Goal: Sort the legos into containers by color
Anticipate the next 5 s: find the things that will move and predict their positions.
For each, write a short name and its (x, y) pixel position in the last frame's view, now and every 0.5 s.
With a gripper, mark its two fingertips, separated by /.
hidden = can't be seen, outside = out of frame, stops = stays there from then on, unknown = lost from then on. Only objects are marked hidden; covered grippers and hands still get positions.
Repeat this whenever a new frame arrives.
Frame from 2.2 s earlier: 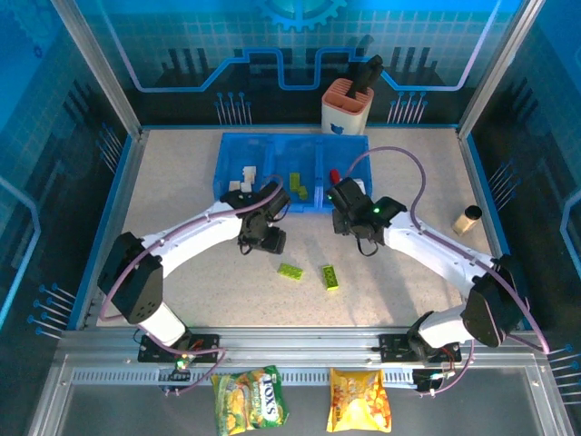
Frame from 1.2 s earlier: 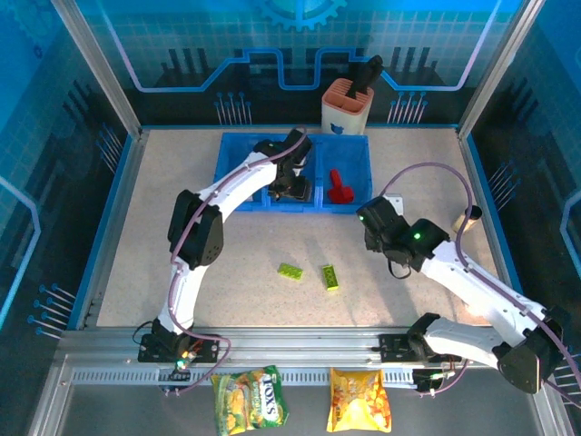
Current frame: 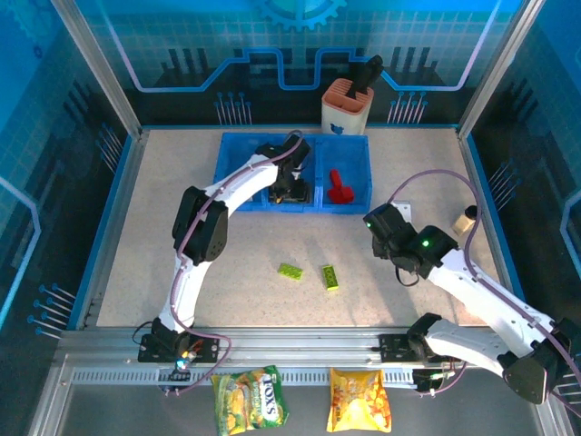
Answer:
green lego brick: (330, 277) (330, 277) (330, 277) (330, 277) (328, 278) (324, 277) (310, 256) (300, 226) (292, 198) (284, 191) (280, 189)
robot's left gripper: (282, 201)/(303, 202) (274, 203)/(296, 204) (253, 210)/(276, 209) (242, 218)/(264, 217) (239, 226)/(262, 225) (239, 227)/(261, 226) (231, 233)/(254, 232) (225, 259)/(247, 256) (226, 276)/(248, 272) (226, 279)/(249, 275) (227, 280)/(250, 276)
robot's right gripper: (382, 239)/(397, 239) (366, 243)/(380, 243) (337, 250)/(350, 248) (323, 261)/(335, 259) (321, 272)/(332, 270) (319, 272)/(330, 270) (303, 251)/(314, 248) (291, 217)/(302, 215) (285, 193)/(294, 192) (277, 182)/(286, 181) (275, 181)/(287, 181)

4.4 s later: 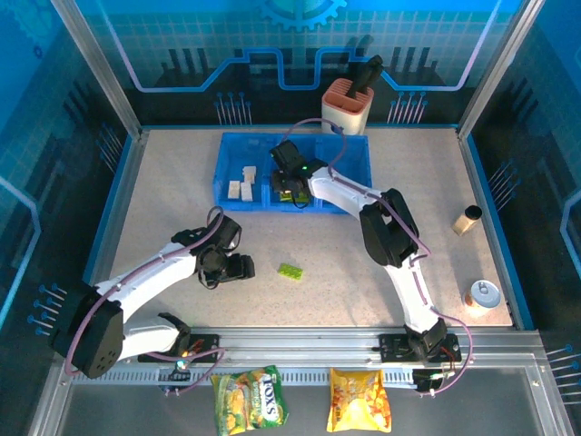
robot's left gripper: (226, 279)/(249, 275) (227, 279)/(249, 276) (232, 281)/(255, 278) (249, 275)/(271, 274) (267, 270)/(290, 272) (277, 268)/(303, 273) (276, 271)/(302, 277) (277, 271)/(298, 277) (278, 271)/(297, 277) (281, 266)/(300, 271) (278, 241)/(298, 245)
robot's right gripper: (278, 183)/(287, 182) (276, 181)/(286, 181) (275, 175)/(289, 175) (288, 173)/(303, 172) (325, 176)/(340, 177) (348, 183)/(364, 184) (351, 188)/(367, 190) (353, 190)/(369, 192) (353, 192)/(369, 193) (353, 194)/(369, 195) (358, 200)/(374, 201)

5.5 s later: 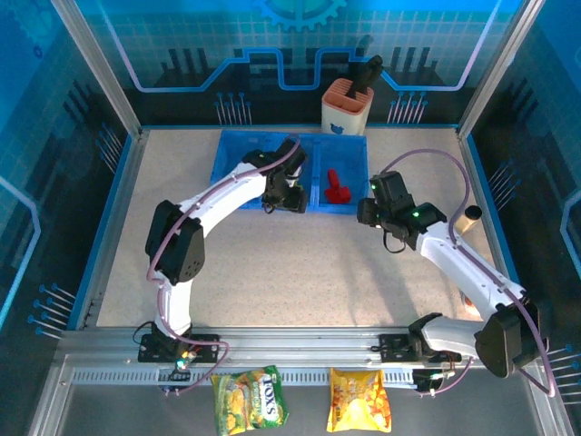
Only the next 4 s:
robot's left gripper: (278, 206)/(298, 209) (283, 177)/(302, 179) (281, 163)/(299, 164) (285, 166)/(304, 167) (283, 166)/(304, 167) (271, 151)/(297, 152) (202, 182)/(234, 178) (164, 230)/(195, 219) (179, 206)/(210, 202)
robot's right gripper: (364, 209)/(381, 210) (373, 221)/(389, 223) (382, 229)/(399, 231) (384, 232)/(401, 234) (385, 233)/(406, 236) (389, 228)/(418, 231) (394, 219)/(429, 224) (396, 215)/(430, 218) (390, 209)/(422, 210)

